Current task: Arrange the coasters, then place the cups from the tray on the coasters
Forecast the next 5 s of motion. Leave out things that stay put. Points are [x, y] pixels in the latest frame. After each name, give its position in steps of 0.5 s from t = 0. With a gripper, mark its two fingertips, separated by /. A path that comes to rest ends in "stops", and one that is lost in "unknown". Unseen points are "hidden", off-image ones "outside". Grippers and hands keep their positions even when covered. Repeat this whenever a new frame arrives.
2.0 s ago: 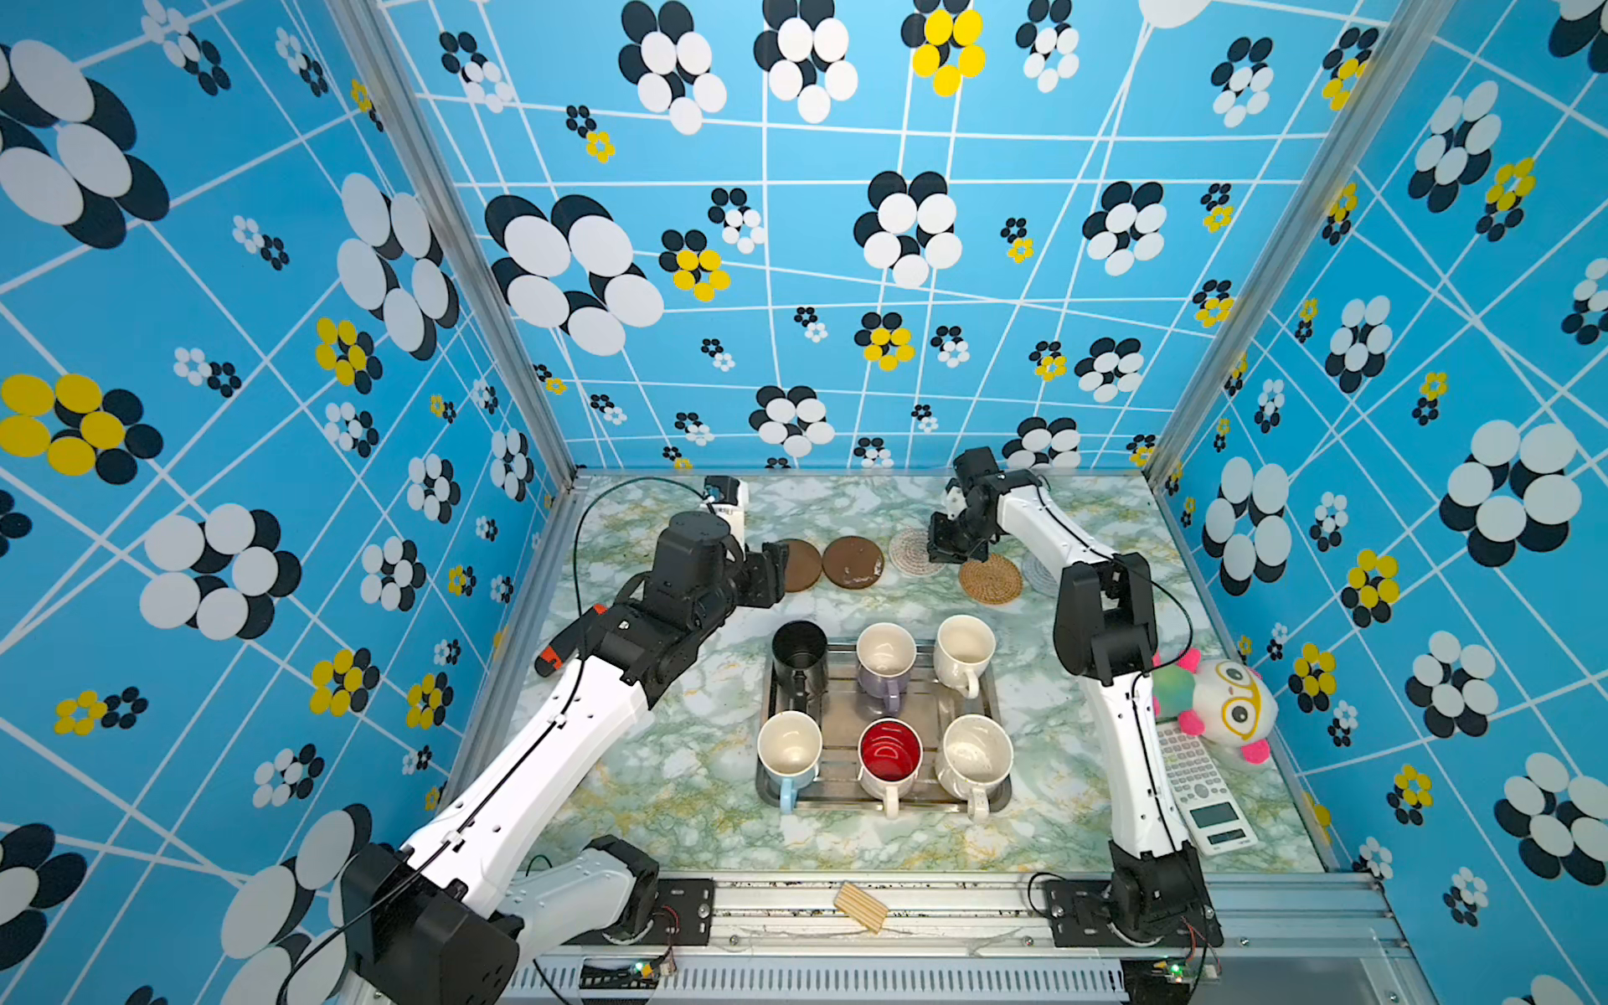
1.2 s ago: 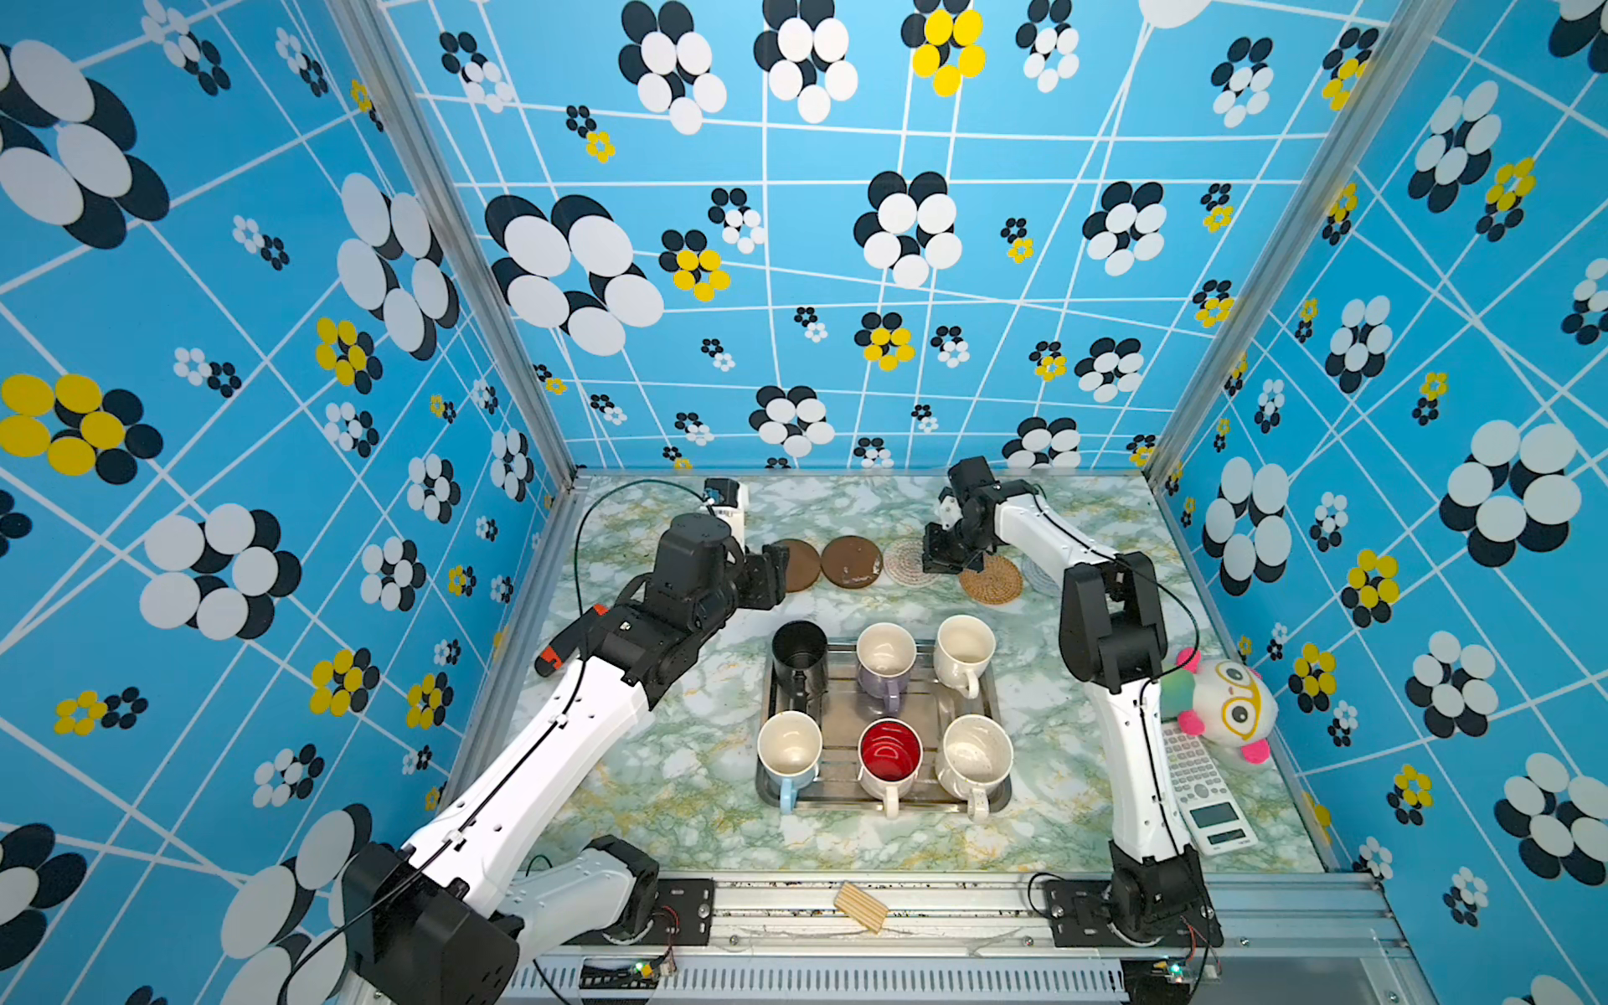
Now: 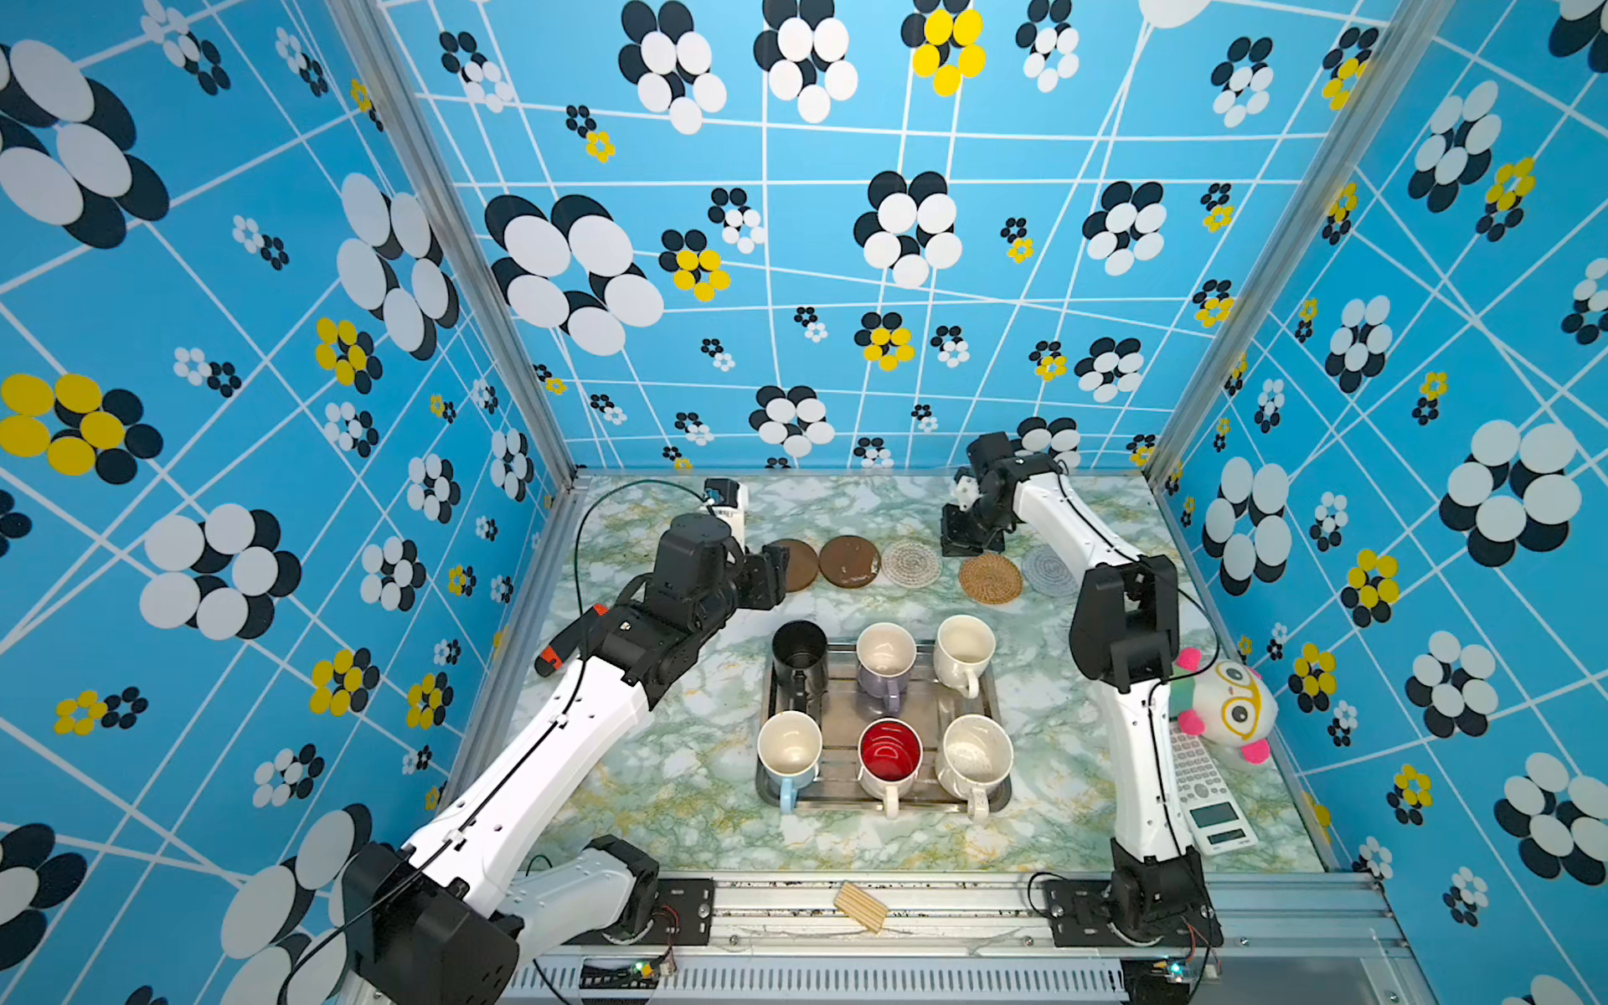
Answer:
right gripper: [945, 548]/[952, 553] [1005, 578]/[1013, 583] [992, 570]/[1000, 575] [988, 566]/[995, 571] [985, 563]/[993, 568] [1013, 533]/[1021, 538] [1045, 550]/[1053, 555] [1052, 567]/[1059, 572] [1047, 570]/[1055, 575] [1040, 569]/[1047, 574] [1033, 567]/[1041, 572]

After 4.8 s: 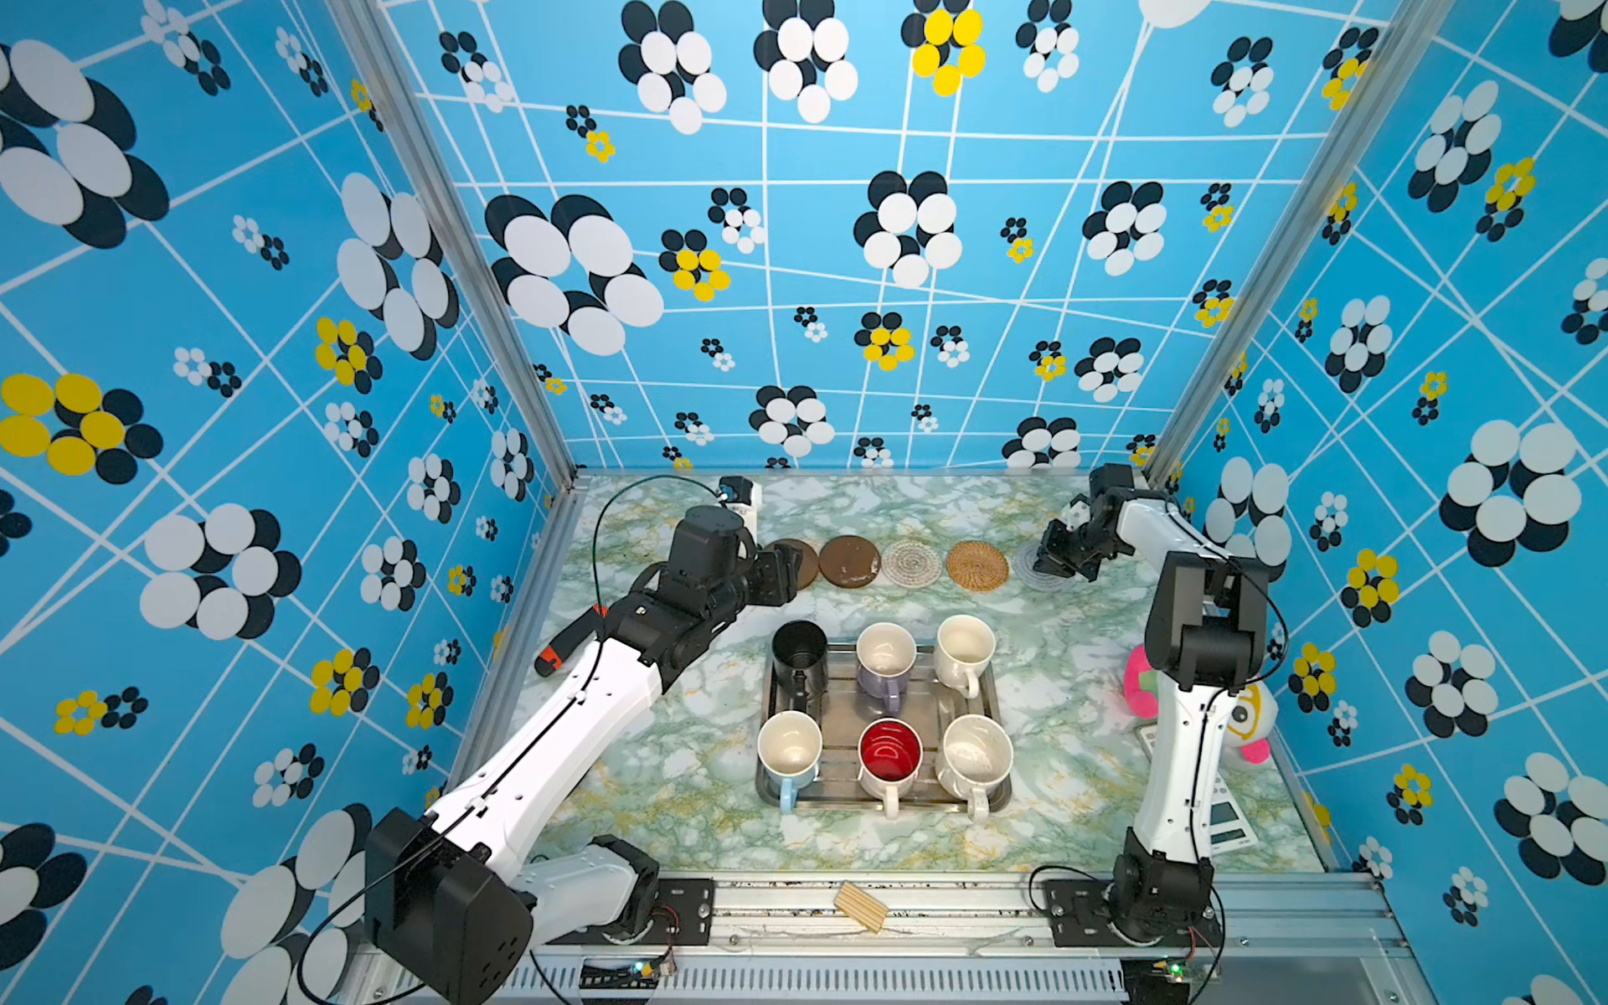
left gripper: [771, 553]/[799, 555] [771, 553]/[799, 555] [770, 547]/[799, 550] [767, 533]/[798, 534] [776, 538]/[808, 536] [790, 570]/[823, 570] stops
right gripper: [1035, 568]/[1043, 573] [1030, 565]/[1038, 570] [1041, 543]/[1049, 549] [1043, 529]/[1050, 537] [1016, 558]/[1024, 568] [1000, 591]/[1010, 602] [997, 621]/[1010, 627] [990, 656]/[1008, 659] [970, 679]/[991, 681] [960, 687]/[983, 686] [957, 686]/[980, 683]

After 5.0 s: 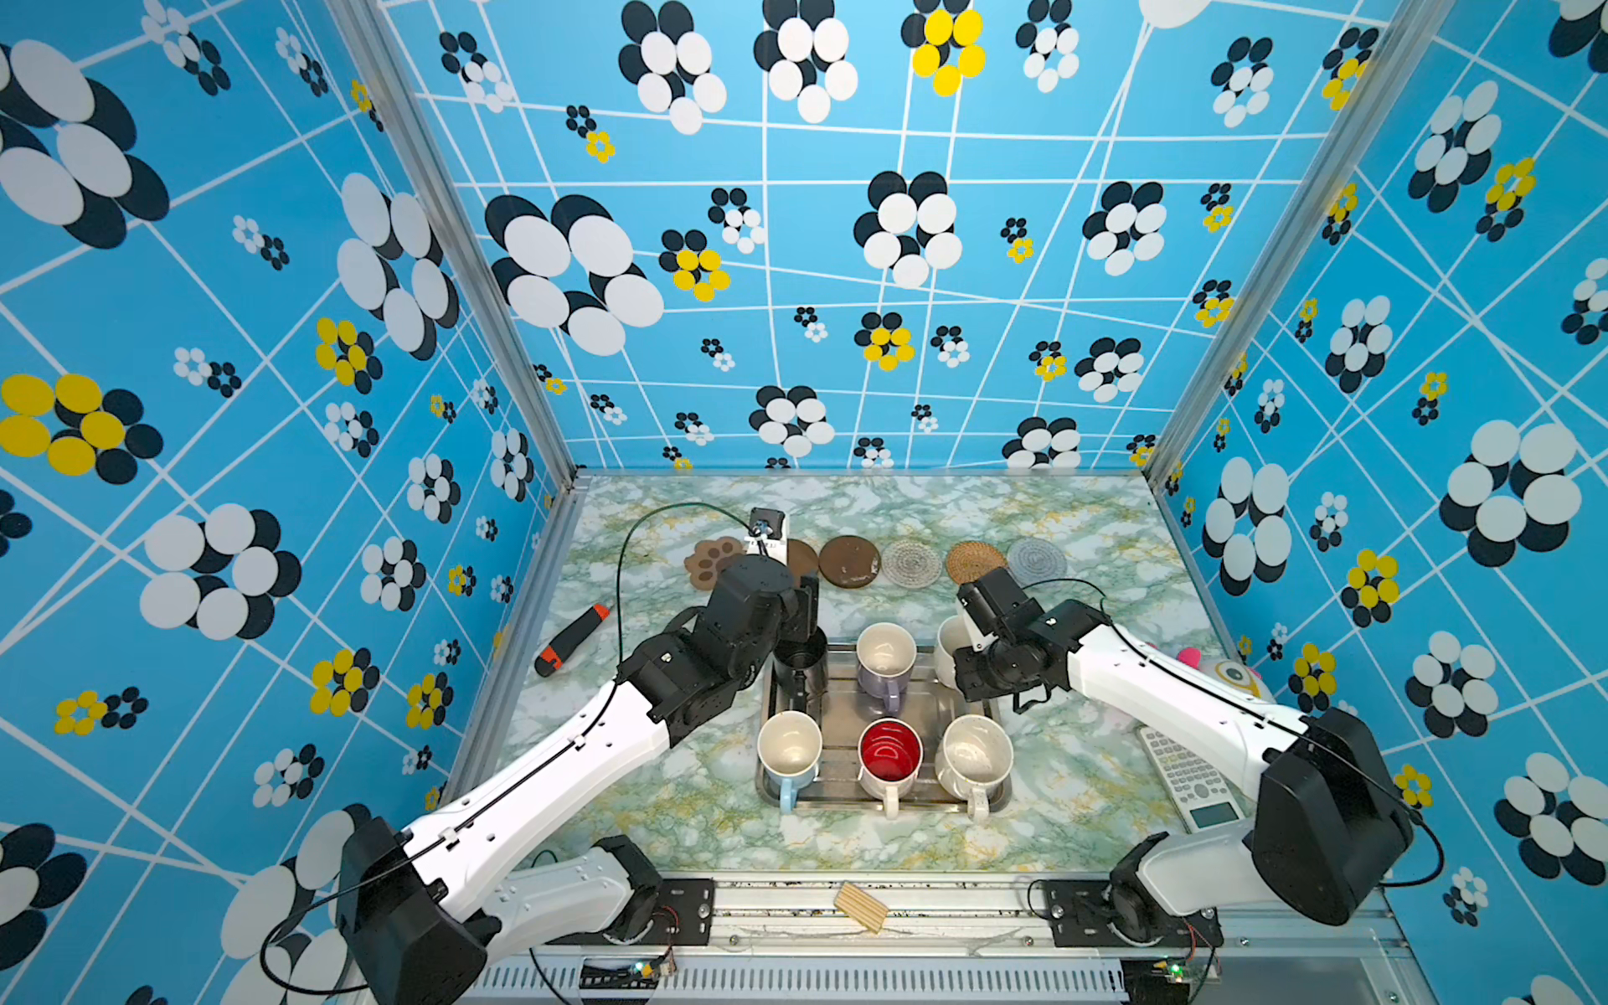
white mug: [962, 653] [962, 653] [962, 651] [965, 643] [972, 613] [1001, 568] [1031, 535] [1053, 528] [1057, 529] [1055, 533] [1048, 540]
left gripper: [786, 580]/[819, 580] [784, 583]/[817, 583] [784, 583]/[817, 583] [784, 583]/[817, 583] [774, 585]/[807, 585] [755, 587]/[788, 587] [738, 586]/[770, 586] [727, 581]/[759, 581] stops
right gripper: [957, 686]/[980, 683] [962, 686]/[975, 683] [962, 683]/[972, 683] [962, 678]/[972, 678] [970, 648]/[980, 648] [995, 601]/[1005, 601] [1022, 566]/[1032, 566] [1043, 553]/[1053, 554] stops

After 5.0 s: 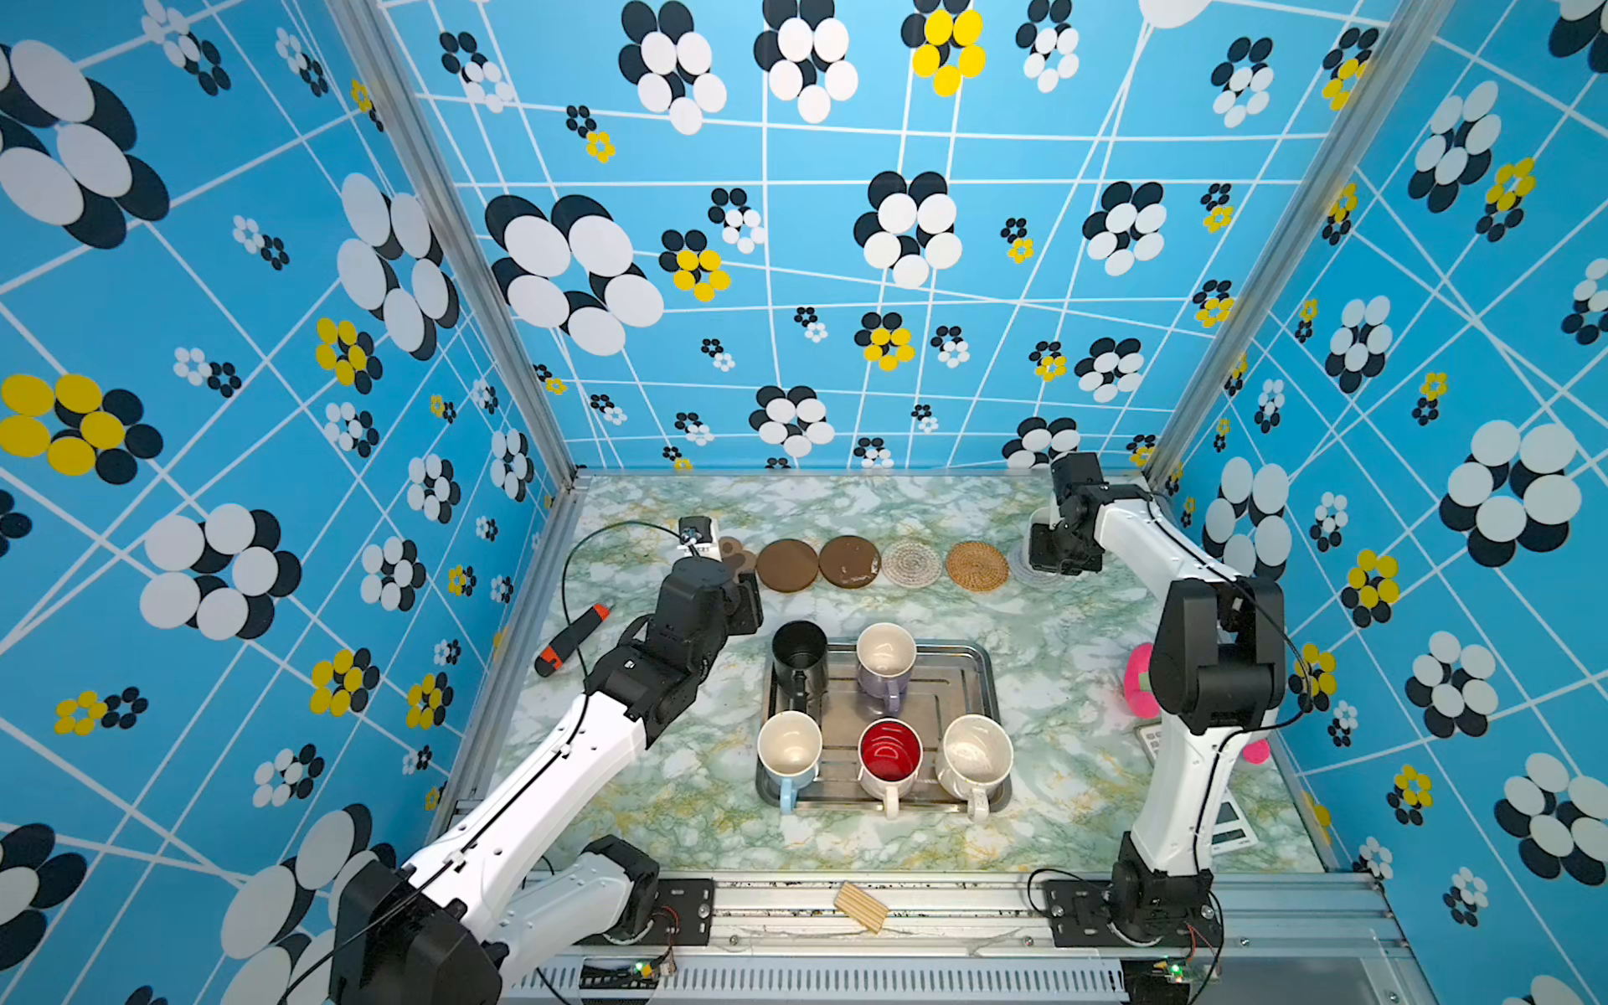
left gripper: [724, 578]/[756, 578] [724, 578]/[756, 578] [724, 578]/[756, 578] [724, 578]/[756, 578] [726, 578]/[759, 578] [746, 575]/[777, 576] [781, 597]/[809, 601] [795, 646]/[821, 651] [792, 665]/[818, 669] [789, 682]/[816, 684] [789, 687]/[815, 690]
right gripper: [1043, 560]/[1053, 563] [1040, 560]/[1055, 563] [1040, 552]/[1057, 557] [1040, 544]/[1059, 550] [1030, 530]/[1050, 536] [1006, 524]/[1025, 530] [984, 534]/[1001, 542] stops

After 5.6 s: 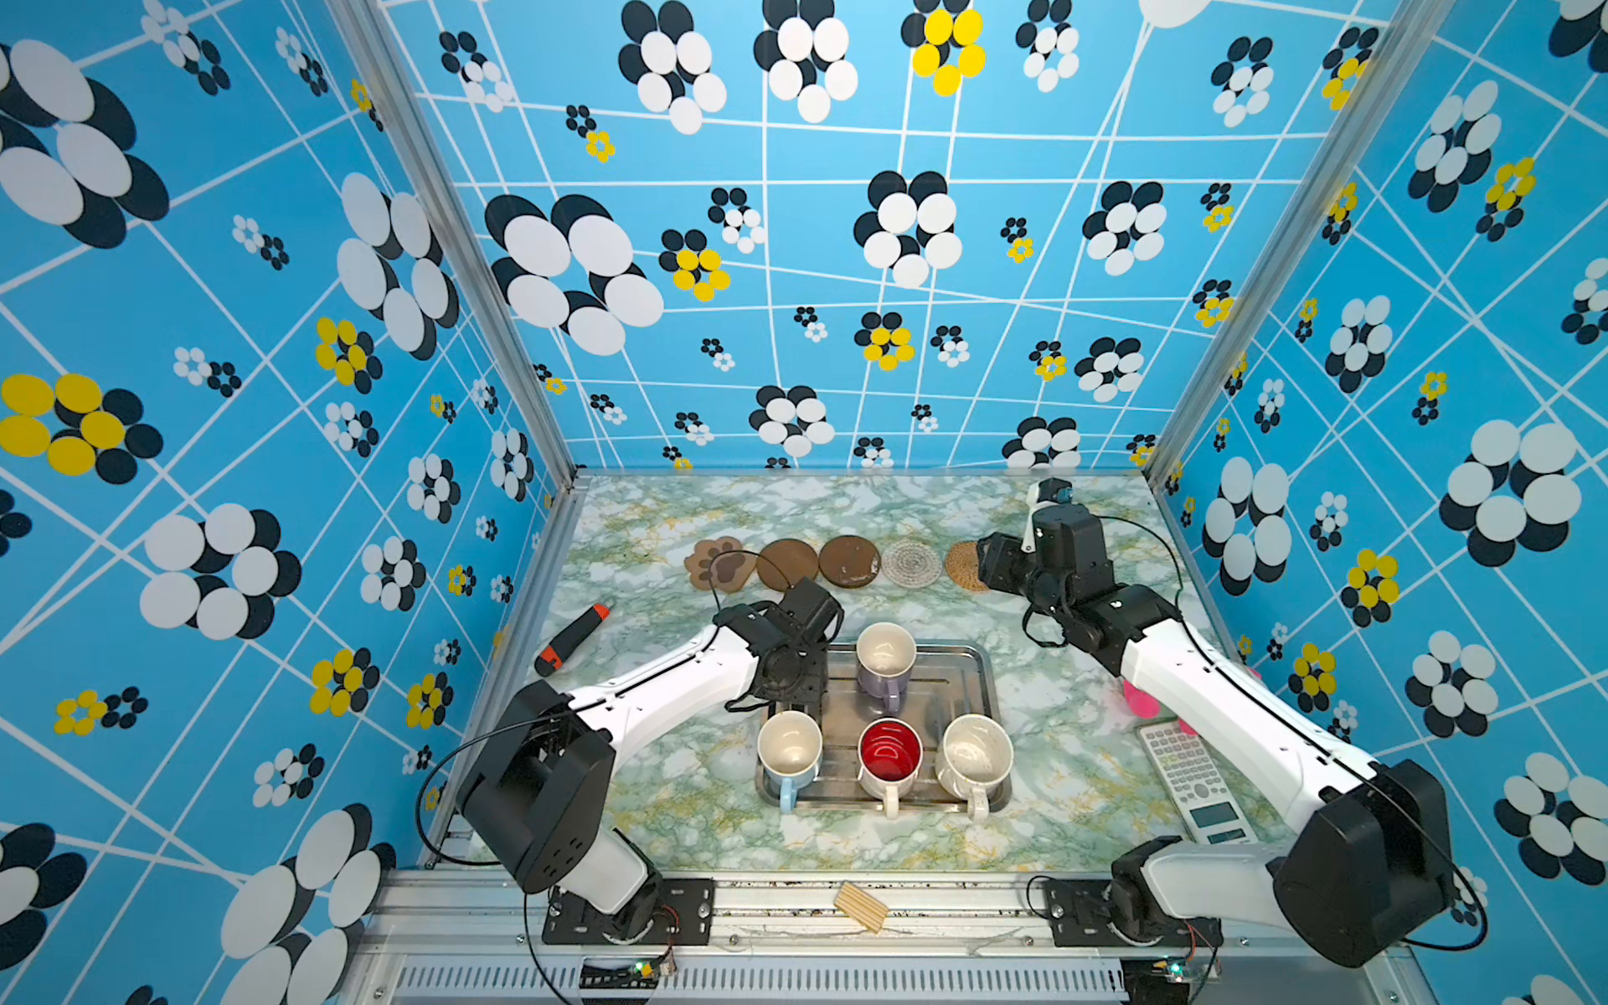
black mug: [799, 658] [799, 658] [800, 657] [801, 656] [801, 652] [799, 643] [795, 634] [774, 616] [754, 594] [738, 571] [725, 555]
left gripper: [789, 693]/[814, 696] [794, 693]/[807, 696] [794, 692]/[807, 695] [794, 691]/[807, 694] [794, 688]/[807, 691] [791, 680]/[804, 683] [788, 672]/[800, 675] [768, 652]/[781, 655] [750, 630]/[763, 632] [735, 608]/[748, 611] [722, 593]/[735, 595]
right gripper: [977, 545]/[995, 553] [977, 545]/[995, 553] [976, 546]/[994, 554] [975, 547]/[993, 555] [975, 548]/[992, 555] [974, 548]/[992, 555] [966, 548]/[984, 555] [948, 546]/[964, 558] [932, 549]/[947, 564] [924, 554]/[939, 570] [921, 554]/[936, 572]

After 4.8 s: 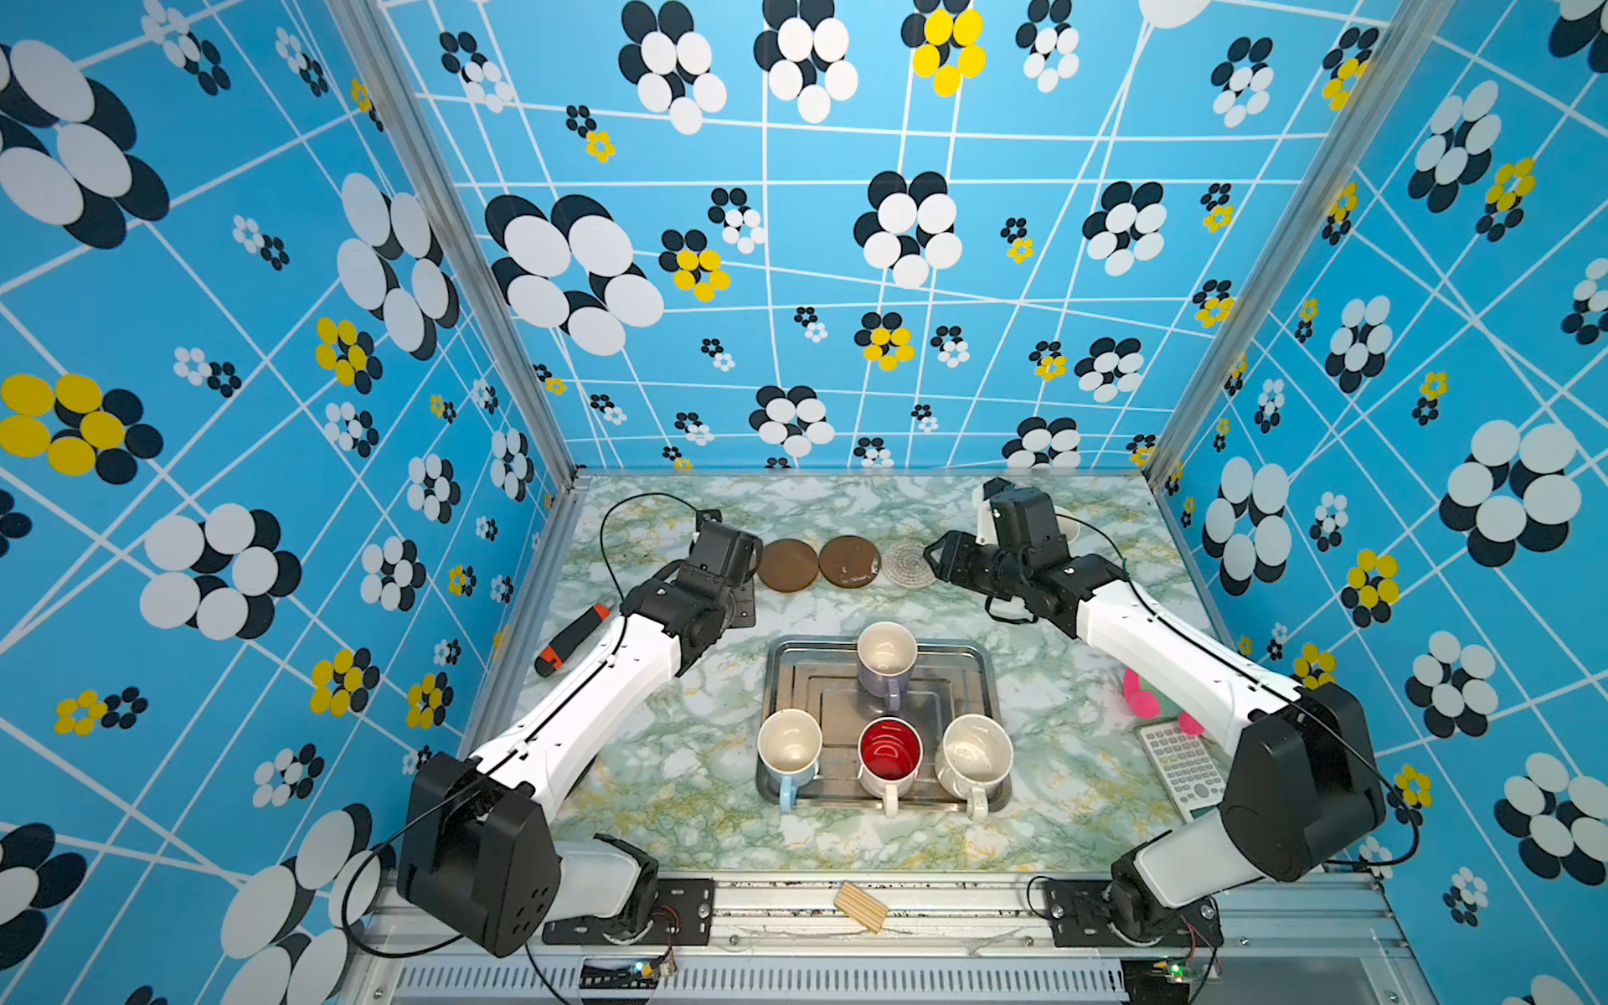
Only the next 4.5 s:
left gripper: [726, 600]/[739, 603] [720, 584]/[732, 587] [723, 579]/[736, 582] [720, 575]/[733, 578] [716, 575]/[729, 578] [716, 575]/[729, 578] [715, 575]/[732, 578] [712, 573]/[737, 578] [708, 562]/[737, 567] [712, 540]/[744, 544]

